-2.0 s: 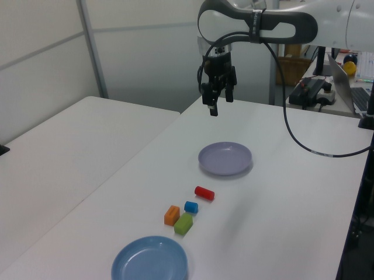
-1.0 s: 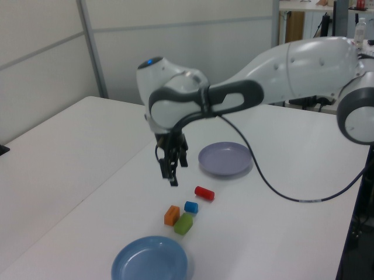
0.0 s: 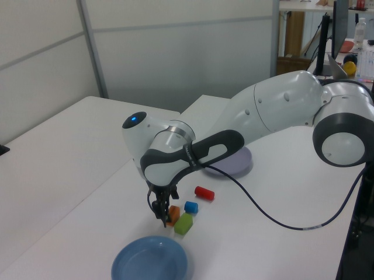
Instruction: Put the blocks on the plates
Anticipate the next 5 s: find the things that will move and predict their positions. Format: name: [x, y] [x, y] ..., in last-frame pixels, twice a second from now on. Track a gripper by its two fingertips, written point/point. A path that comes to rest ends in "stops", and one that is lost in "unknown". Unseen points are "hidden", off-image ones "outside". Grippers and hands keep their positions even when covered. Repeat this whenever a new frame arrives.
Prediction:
orange block: [172, 215] [170, 214] [165, 206] [150, 225] [153, 250] [154, 265] stops
gripper: [176, 199]/[169, 221] [177, 209]/[173, 222] [171, 202]/[167, 214] [157, 219]/[152, 233] [158, 252]/[155, 268] [159, 247]/[155, 272] [176, 207]/[168, 232] [191, 200]/[181, 223] [193, 209]/[182, 231] [195, 216]/[186, 235] [194, 216]/[186, 232]

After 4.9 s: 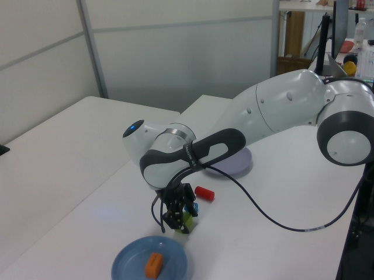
green block: [183, 223] [163, 213] [151, 241] [152, 247] [153, 250] stops
blue cylinder: [191, 207] [191, 207] [191, 207] [191, 207] [191, 207] [191, 207] [191, 207] [191, 206] [186, 192] [211, 159] [222, 156]
gripper: [195, 217]/[187, 232] [176, 208]/[168, 222] [164, 234]/[157, 251] [164, 234]/[157, 252] [168, 219]/[158, 243] [191, 187]/[179, 208] [201, 193]/[191, 214] [201, 204]/[195, 215] [193, 194]/[189, 202] [218, 160]/[213, 166] [230, 158]/[225, 163]

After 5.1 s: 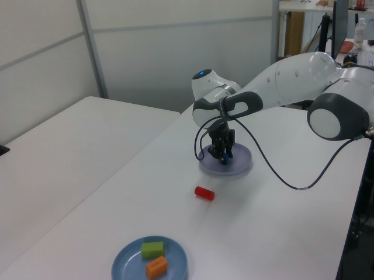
red cylinder: [205, 193] [205, 193] [205, 193] [205, 193] [205, 193] [205, 189] [205, 177] [214, 164] [219, 162] [218, 165] [216, 166]
gripper: [231, 157]/[226, 163] [230, 152]/[221, 163] [223, 156]/[211, 171] [214, 177]/[203, 192] [213, 187]/[205, 200] [211, 193]/[208, 199] [209, 181]/[205, 187] [226, 159]/[222, 163] [227, 163]/[222, 168] [228, 153]/[218, 164] [214, 134]/[202, 147]

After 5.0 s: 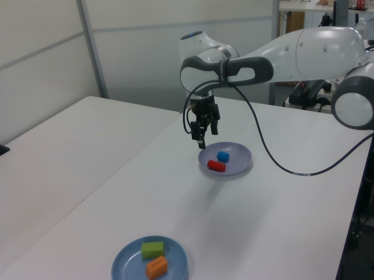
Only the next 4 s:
gripper: [215, 135]/[204, 148] [202, 132]/[192, 146] [202, 133]/[191, 147] [205, 126]/[193, 140] [211, 125]/[198, 139] stops

